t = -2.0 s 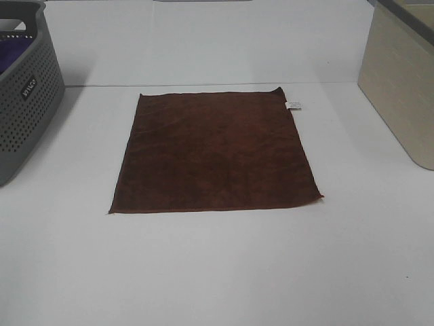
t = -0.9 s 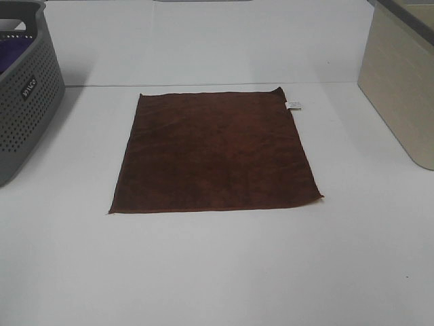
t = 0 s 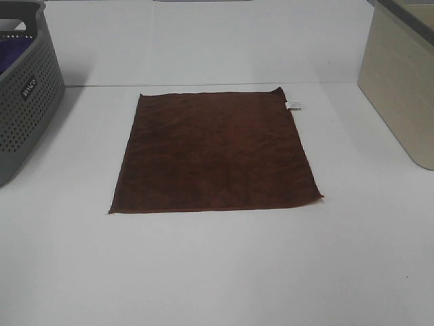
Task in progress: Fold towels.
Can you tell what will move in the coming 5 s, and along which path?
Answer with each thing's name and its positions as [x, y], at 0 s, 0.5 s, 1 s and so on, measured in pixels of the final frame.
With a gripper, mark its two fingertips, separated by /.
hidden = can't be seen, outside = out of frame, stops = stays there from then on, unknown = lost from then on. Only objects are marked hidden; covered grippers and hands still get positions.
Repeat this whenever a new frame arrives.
left gripper: outside outside outside outside outside outside outside [94, 174]/[49, 195] [122, 177]/[84, 199] [149, 166]/[115, 191] [159, 175]/[134, 193]
right gripper: outside outside outside outside outside outside outside [329, 160]/[367, 171] [314, 171]/[345, 189] [306, 169]/[334, 190] [283, 181]/[299, 192]

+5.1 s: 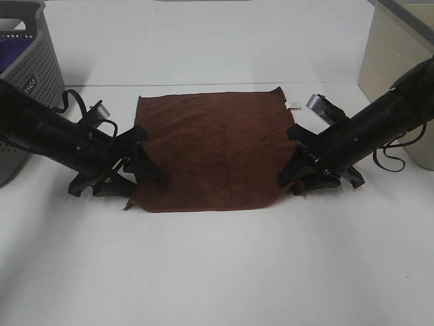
brown towel: [214, 153] [216, 170] [217, 188] [216, 173] [213, 155] [211, 157] [210, 159] [210, 160] [210, 160] [210, 160] [194, 156]
left gripper: [160, 177]/[136, 193] [145, 203]/[128, 214] [131, 230]/[120, 235] [132, 192]/[126, 195] [138, 129]/[133, 132] [138, 133]/[133, 136] [138, 138]/[132, 141] [146, 146]/[120, 149] [142, 150]/[99, 160] [138, 154]/[110, 165] [132, 147]/[126, 148]
right gripper: [280, 183]/[294, 192] [298, 207]/[310, 214] [316, 232]/[325, 236] [317, 183]/[322, 186] [302, 124]/[306, 126] [290, 131]/[295, 133] [280, 136]/[288, 139] [275, 134]/[304, 142] [281, 143]/[322, 154] [289, 153]/[332, 165] [289, 154]/[332, 165]

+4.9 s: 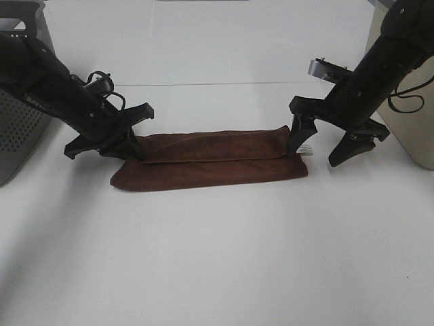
brown towel: [210, 160] [157, 147] [196, 149] [199, 154] stops
left gripper: [144, 158]/[138, 160] [108, 120]/[102, 120] [199, 124]/[193, 124] [229, 124]/[210, 134] [237, 115]/[209, 133] [184, 98]/[152, 110] [167, 99]/[134, 108] [162, 105]/[128, 111] [149, 104]/[114, 107] [90, 54]/[46, 51] outside
right gripper: [289, 153]/[332, 165] [289, 154]/[332, 165] [289, 154]/[332, 165] [288, 154]/[331, 165] [276, 145]/[317, 160] [212, 102]/[241, 127] [209, 102]/[237, 126] [224, 113]/[253, 134] [241, 122]/[273, 137] [276, 113]/[322, 111] [330, 153]/[387, 145]

